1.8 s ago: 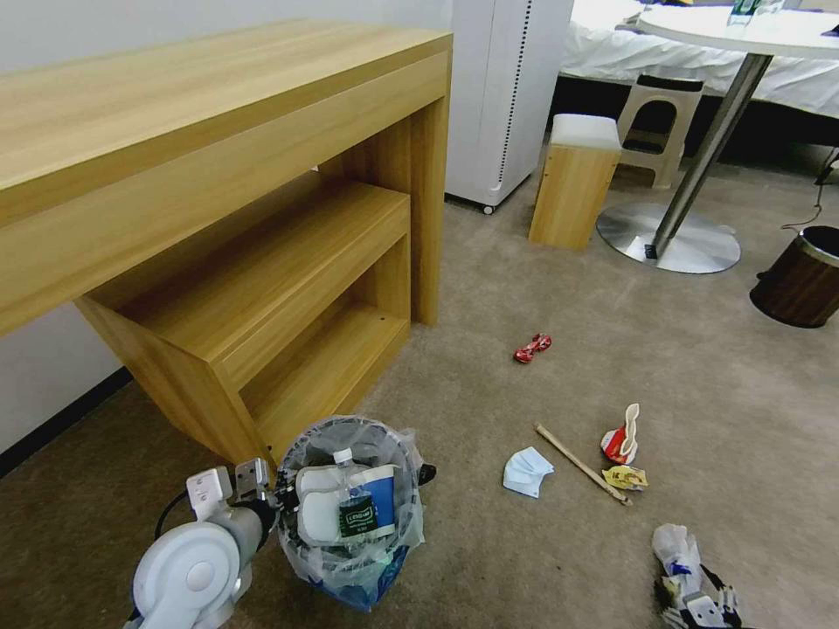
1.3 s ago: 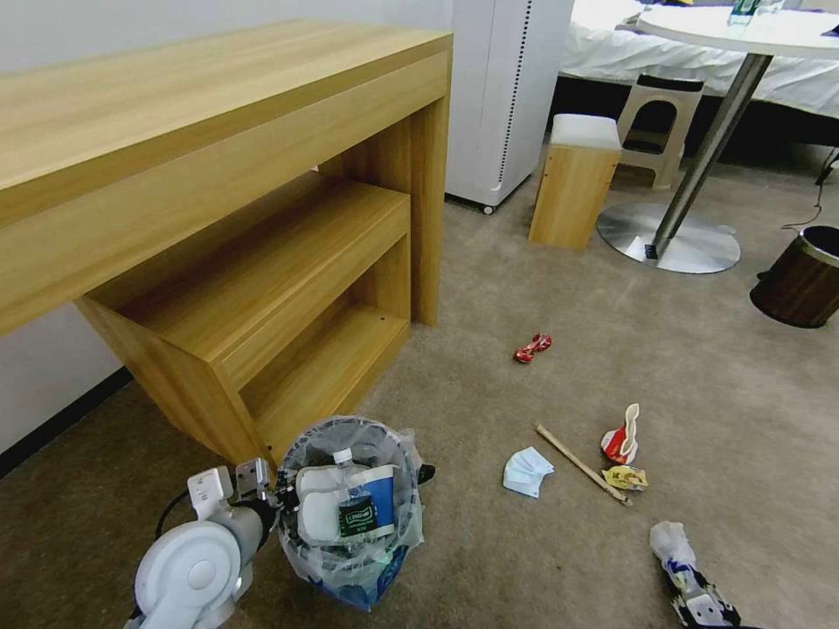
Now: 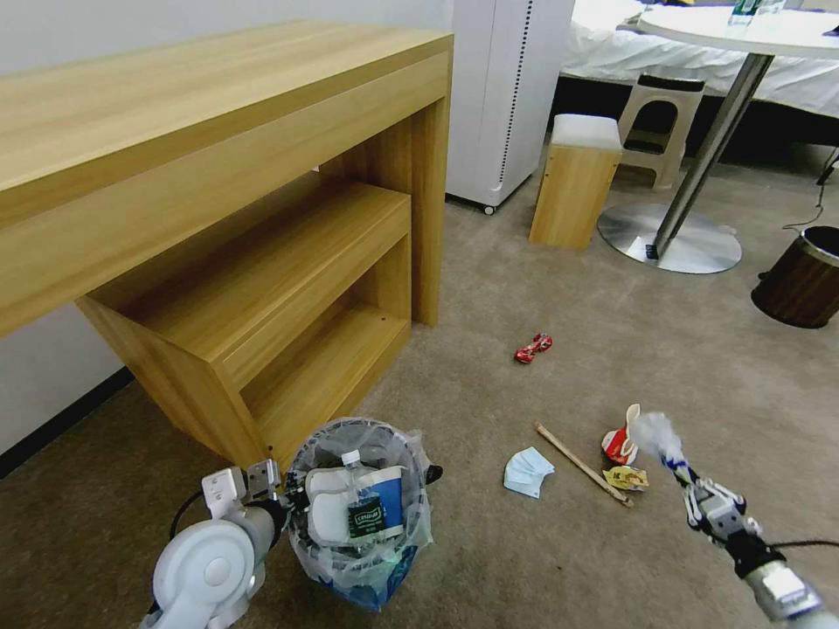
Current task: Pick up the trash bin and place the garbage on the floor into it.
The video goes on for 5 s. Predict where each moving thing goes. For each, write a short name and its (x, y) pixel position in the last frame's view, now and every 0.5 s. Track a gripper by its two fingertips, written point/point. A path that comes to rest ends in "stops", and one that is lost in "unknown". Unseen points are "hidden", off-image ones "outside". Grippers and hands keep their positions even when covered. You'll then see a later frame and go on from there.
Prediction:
trash bin with plastic liner: (359, 510) (367, 509) (378, 509) (397, 510) (404, 510) (410, 511) (414, 509) (415, 505) (414, 500) (413, 503) (412, 507)
crumpled white plastic bag: (659, 442) (593, 386) (532, 347) (492, 372) (451, 389) (409, 407) (380, 426) (365, 445) (370, 456) (385, 466) (401, 477)
robot's left gripper: (308, 495)/(309, 495) (317, 502)/(317, 502) (321, 506)/(322, 506) (349, 502)/(349, 502) (355, 502)/(355, 502) (361, 495)/(361, 495) (362, 491)/(362, 491) (364, 481)/(364, 481) stops
robot's right gripper: (670, 459)/(670, 459) (623, 397)/(623, 397) (559, 361)/(559, 361) (509, 395)/(509, 395) (465, 432)/(465, 432) (427, 431)/(427, 431) (392, 440)/(392, 441) (386, 462)/(385, 462) (388, 468)/(388, 469) (402, 455)/(392, 480) (418, 445)/(397, 500)

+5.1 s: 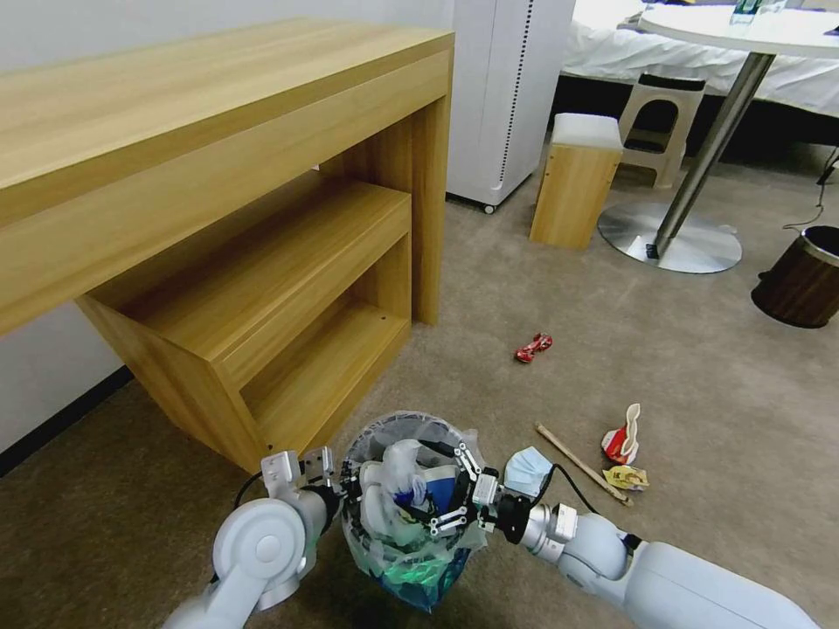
trash bin with plastic liner: (412, 507) (403, 506) (385, 496) (369, 486) (372, 480) (375, 485) (375, 489) (371, 494) (371, 493) (371, 489) (364, 488)
crumpled white plastic bag: (404, 480) (393, 482) (374, 476) (360, 467) (363, 462) (366, 468) (367, 473) (363, 477) stops
robot's left gripper: (360, 482)/(360, 482) (356, 487)/(357, 487) (333, 479)/(334, 479) (313, 465)/(313, 465) (318, 463)/(318, 463) (322, 464)/(322, 464) (322, 467)/(322, 467) (318, 473)/(318, 473) (317, 471)/(317, 471) (317, 467)/(318, 466) (311, 464)/(311, 464)
robot's right gripper: (423, 444)/(399, 505) (442, 439)/(416, 497) (537, 340)/(490, 370) (723, 299)/(652, 299) (796, 381)/(715, 372) (724, 418)/(661, 437) (740, 433)/(672, 444) (709, 434)/(642, 447) (718, 408)/(648, 419) (741, 403)/(666, 403) (757, 398)/(678, 395)

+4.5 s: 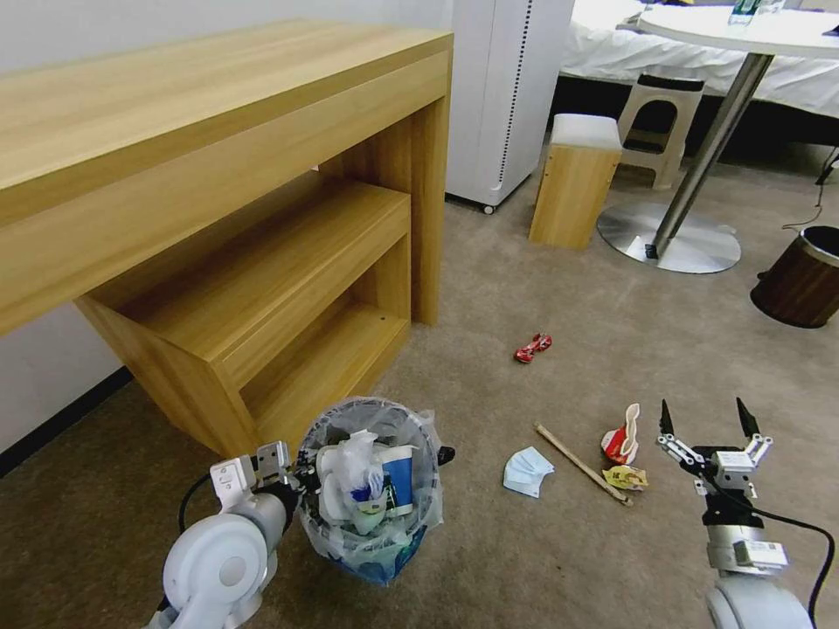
light blue face mask: (527, 472) (527, 472) (527, 472) (528, 474) (532, 487) (535, 499) (538, 511) (540, 520) stops
robot's right gripper: (741, 403)/(666, 403) (757, 398)/(678, 395) (756, 386)/(677, 388) (755, 388)/(677, 391) (749, 390)/(672, 393) (742, 390)/(666, 393) (737, 392)/(661, 395) (726, 393)/(651, 396) (726, 386)/(648, 391) (681, 403)/(614, 421) (644, 454)/(587, 477)

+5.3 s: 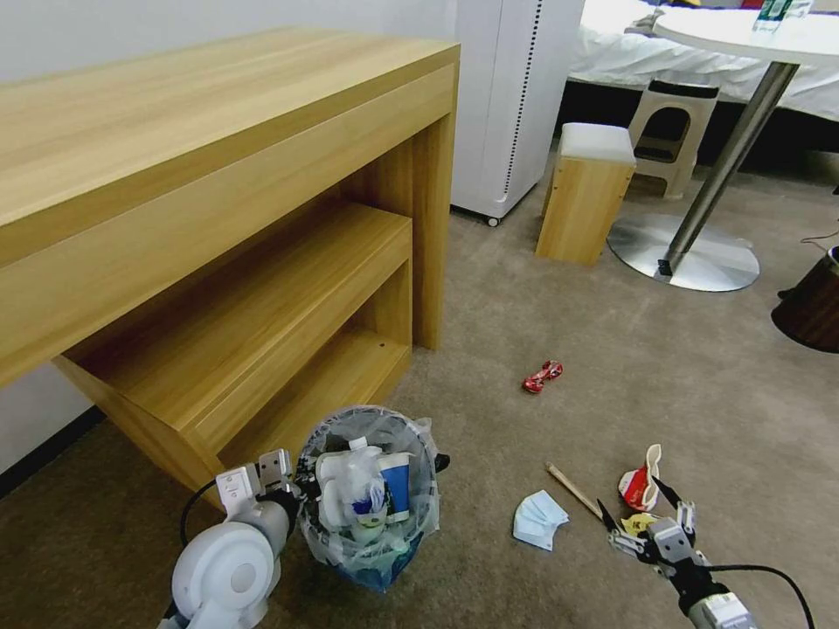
robot's right gripper: (654, 480)/(599, 503) (662, 500)/(608, 523) (625, 510)/(575, 538) (619, 508)/(574, 541) (619, 498)/(580, 536) (595, 508)/(560, 548) (610, 508)/(579, 552) (616, 490)/(588, 533) (597, 490)/(569, 534) (581, 507)/(556, 555) (581, 519)/(559, 568)

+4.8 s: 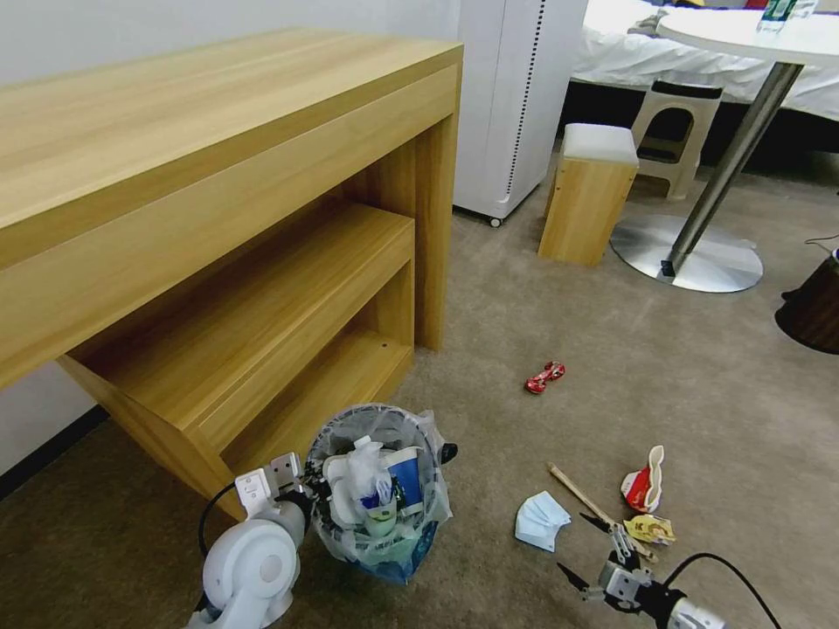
light blue face mask: (540, 520) (540, 520) (540, 520) (540, 520) (540, 520) (540, 520) (540, 520) (541, 520) (540, 519) (536, 515) (580, 477)
robot's right gripper: (582, 517)/(560, 567) (583, 515)/(561, 563) (582, 509)/(560, 555) (572, 502)/(549, 547) (571, 498)/(549, 541) (560, 495)/(539, 537) (558, 492)/(538, 531) (551, 496)/(538, 522) (544, 509)/(544, 510) (539, 510)/(538, 510) (594, 470)/(594, 471)

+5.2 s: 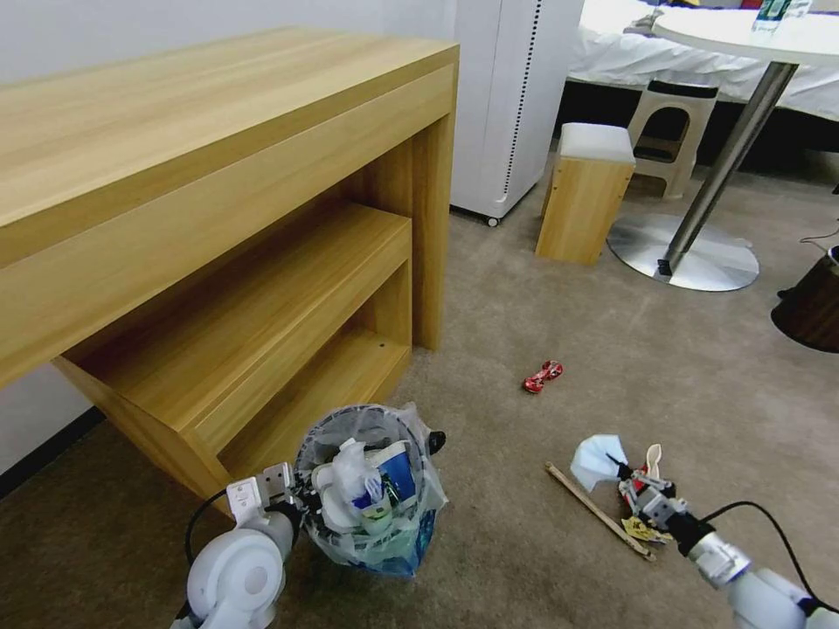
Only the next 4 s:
trash bin with plastic liner: (370, 490) (371, 493) (373, 497) (377, 497) (381, 495) (384, 492) (387, 487) (384, 476) (380, 470)
crumpled white plastic bag: (363, 484) (365, 486) (366, 489) (370, 489) (374, 487) (377, 485) (381, 484) (379, 473) (376, 469)
light blue face mask: (598, 461) (564, 429) (531, 397) (492, 389) (429, 392) (379, 408) (346, 438) (362, 444) (363, 444)
robot's left gripper: (315, 493)/(315, 493) (315, 496)/(315, 496) (317, 494)/(317, 494) (323, 488)/(324, 488) (327, 483)/(327, 483) (334, 473)/(334, 473) (337, 466)/(337, 466) (334, 453)/(334, 452) (329, 450)/(329, 450)
robot's right gripper: (607, 456)/(607, 457) (595, 411)/(595, 411) (557, 390)/(557, 390) (506, 383)/(505, 383) (437, 380)/(437, 380) (377, 398)/(377, 398) (358, 430)/(358, 430) (373, 434)/(373, 434) (377, 435)/(376, 435)

